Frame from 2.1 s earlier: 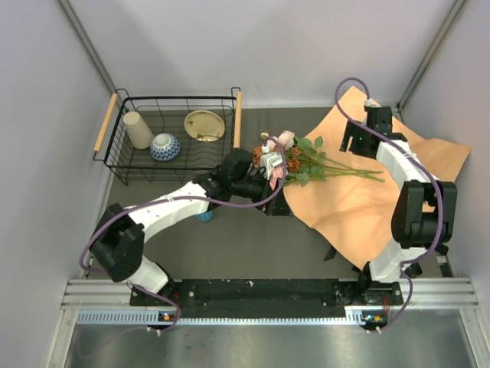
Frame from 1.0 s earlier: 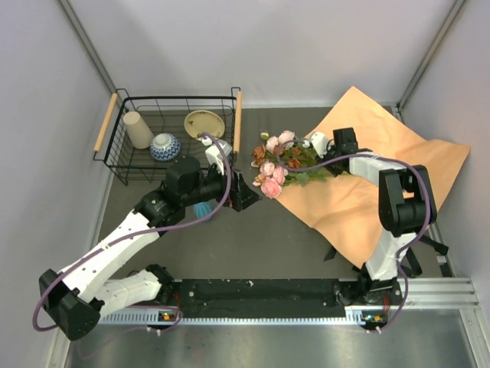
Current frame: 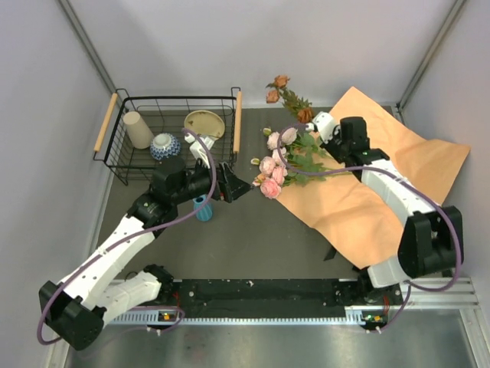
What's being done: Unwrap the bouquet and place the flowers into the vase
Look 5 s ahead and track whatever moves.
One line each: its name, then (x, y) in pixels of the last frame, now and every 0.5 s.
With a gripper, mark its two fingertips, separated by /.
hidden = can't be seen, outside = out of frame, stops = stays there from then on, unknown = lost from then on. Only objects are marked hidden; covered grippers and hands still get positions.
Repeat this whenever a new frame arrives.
orange rose stem: (295, 106) (268, 109) (240, 113) (232, 113) (197, 103) (174, 101) (168, 106) (171, 112) (178, 118) (186, 126) (189, 131)
robot's left gripper: (237, 180)/(253, 185) (242, 168)/(253, 174) (245, 160)/(252, 168) (247, 162)/(248, 163) (226, 151)/(226, 151) (180, 140)/(180, 140) (183, 148)/(183, 148) (185, 153)/(185, 153) (190, 159)/(190, 159) (196, 166)/(196, 166) (196, 167)/(196, 167)
robot's right gripper: (335, 147)/(335, 147) (279, 161)/(279, 161) (249, 180)/(249, 180) (243, 182)/(243, 182) (240, 183)/(255, 162) (245, 181)/(263, 163) (246, 180)/(265, 163) (246, 182)/(266, 166) (246, 184)/(266, 167) (246, 185)/(266, 169) (238, 200)/(254, 182)

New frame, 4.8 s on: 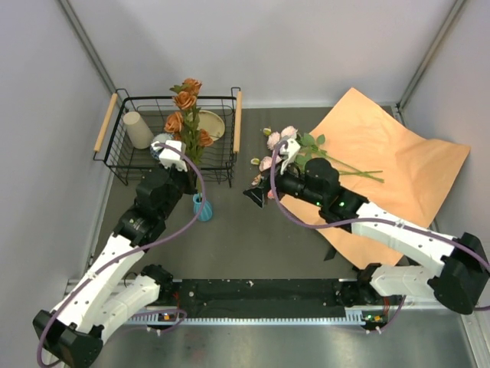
orange rose stem: (189, 130) (188, 131) (188, 134) (186, 134) (188, 133) (191, 132) (203, 130) stops
robot's left gripper: (197, 167)/(197, 167) (195, 168)/(195, 168) (196, 170)/(196, 170) (196, 170)/(196, 170) (193, 172)/(196, 172) (191, 177)/(197, 176) (183, 179)/(202, 179) (184, 175)/(206, 177) (231, 178)/(243, 190) (236, 184)/(245, 198) (235, 184)/(244, 198)
robot's right gripper: (243, 191)/(261, 173) (228, 216)/(241, 194) (213, 219)/(224, 196) (204, 220)/(214, 196) (194, 215)/(205, 192) (194, 215)/(205, 192) (196, 214)/(207, 191) (211, 207)/(226, 185) (313, 156)/(331, 149) (335, 159)/(345, 152) (331, 161)/(337, 157)

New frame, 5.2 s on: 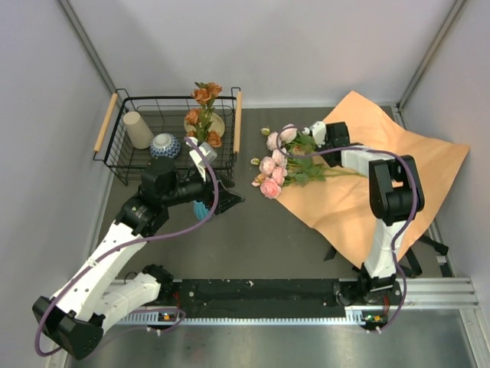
pale pink flower stem with white bud: (306, 147) (307, 130) (283, 115) (239, 140) (211, 155) (202, 156) (190, 149) (160, 145) (159, 140) (158, 137) (151, 132)
robot's left gripper: (235, 184)/(244, 197) (233, 182)/(244, 195) (245, 176)/(253, 188) (241, 163)/(248, 177) (235, 160)/(240, 178) (234, 172)/(234, 172) (221, 168)/(221, 168) (185, 157)/(185, 157) (180, 152)/(180, 152) (179, 151)/(179, 151) (167, 146)/(167, 146)
robot's right gripper: (332, 160)/(333, 159) (342, 128)/(342, 128) (303, 142)/(304, 142) (264, 186)/(264, 186) (244, 201)/(244, 200) (235, 204)/(235, 203) (231, 215)/(240, 185) (230, 209)/(245, 185) (213, 210)/(228, 187) (206, 217)/(218, 195) (199, 218)/(210, 194)

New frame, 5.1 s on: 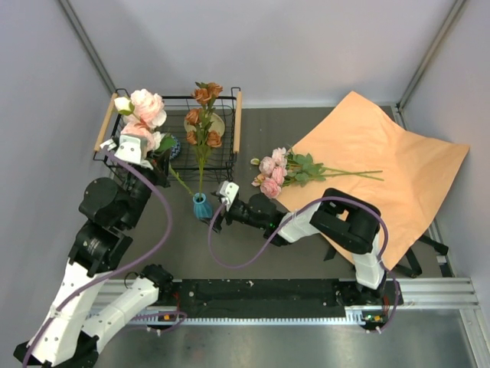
orange rose stem: (203, 130) (205, 130) (204, 131) (198, 135) (204, 132) (205, 130) (212, 127) (220, 127) (220, 131) (210, 138) (209, 143)
pale pink flower stem with white bud: (149, 131) (159, 134) (169, 138) (180, 144) (184, 142) (189, 137) (216, 126) (237, 126) (224, 129) (212, 150) (212, 164)
robot's left gripper: (169, 145)/(169, 145) (175, 148)/(175, 148) (183, 155)/(183, 155) (190, 165)/(190, 165) (191, 160)/(191, 160) (185, 162)/(194, 163) (179, 166)/(200, 168) (177, 170)/(196, 171) (176, 178)/(194, 178) (167, 188)/(184, 186) (164, 190)/(181, 188)
robot's right gripper: (199, 218)/(210, 194) (197, 218)/(208, 195) (194, 216)/(207, 194) (194, 216)/(207, 194) (193, 214)/(206, 193) (191, 213)/(205, 192) (192, 213)/(205, 192) (191, 194)/(201, 184) (189, 191)/(194, 185) (187, 198)/(192, 190) (189, 200)/(194, 192)

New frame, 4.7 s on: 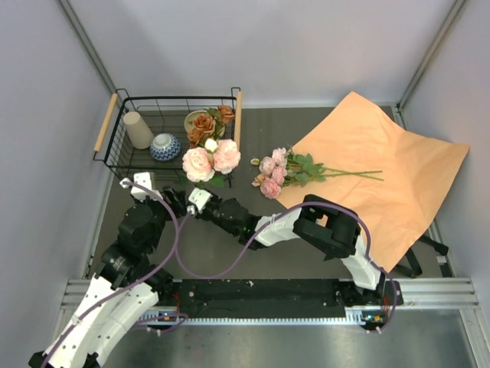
orange rose stem: (208, 143) (210, 143) (220, 140) (183, 156) (190, 148) (208, 154) (225, 160) (241, 165) (244, 163) stops
pale pink flower stem with white bud: (211, 164) (213, 163) (222, 156) (187, 183) (197, 175) (201, 176) (205, 176) (210, 176) (221, 170) (225, 165) (220, 161)
robot's left gripper: (165, 192)/(182, 190) (165, 190)/(183, 188) (167, 190)/(186, 188) (167, 189)/(186, 187) (169, 189)/(188, 187) (170, 189)/(190, 188) (169, 189)/(191, 188) (162, 190)/(187, 187) (162, 190)/(187, 188) (175, 190)/(197, 191) (197, 165)/(217, 172)
robot's right gripper: (188, 200)/(193, 192) (189, 199)/(194, 191) (190, 204)/(198, 191) (190, 203)/(197, 192) (194, 202)/(202, 191) (196, 204)/(205, 191) (196, 207)/(207, 190) (199, 211)/(213, 191) (203, 215)/(218, 194) (203, 214)/(218, 193) (199, 211)/(213, 191)

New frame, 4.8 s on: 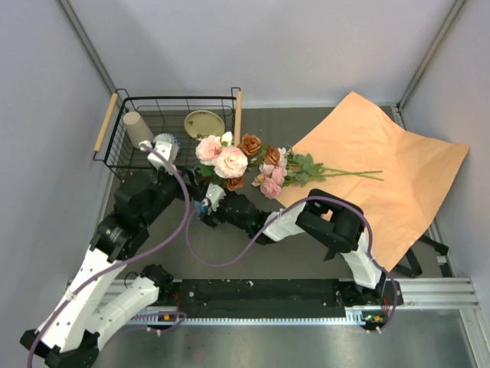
orange rose stem: (246, 164) (243, 159) (243, 165) (242, 166) (239, 161) (241, 157) (245, 157) (262, 167) (259, 157) (247, 142) (246, 143)
pale pink flower stem with white bud: (220, 163) (219, 157) (214, 147) (211, 145) (187, 146) (190, 140) (202, 135) (240, 134) (247, 144) (241, 156) (246, 157)
robot's left gripper: (189, 168)/(211, 175) (203, 167)/(223, 176) (205, 162)/(208, 163) (198, 166)/(198, 166) (179, 171)/(179, 171) (178, 173)/(178, 173) (180, 174)/(182, 174) (174, 177)/(182, 177) (174, 181)/(182, 181) (188, 167)/(210, 169) (201, 167)/(220, 175)
robot's right gripper: (201, 212)/(214, 192) (197, 212)/(211, 191) (197, 212)/(210, 191) (196, 211)/(209, 190) (193, 209)/(207, 189) (194, 207)/(208, 188) (195, 210)/(210, 190) (192, 207)/(207, 187) (195, 201)/(203, 190) stops

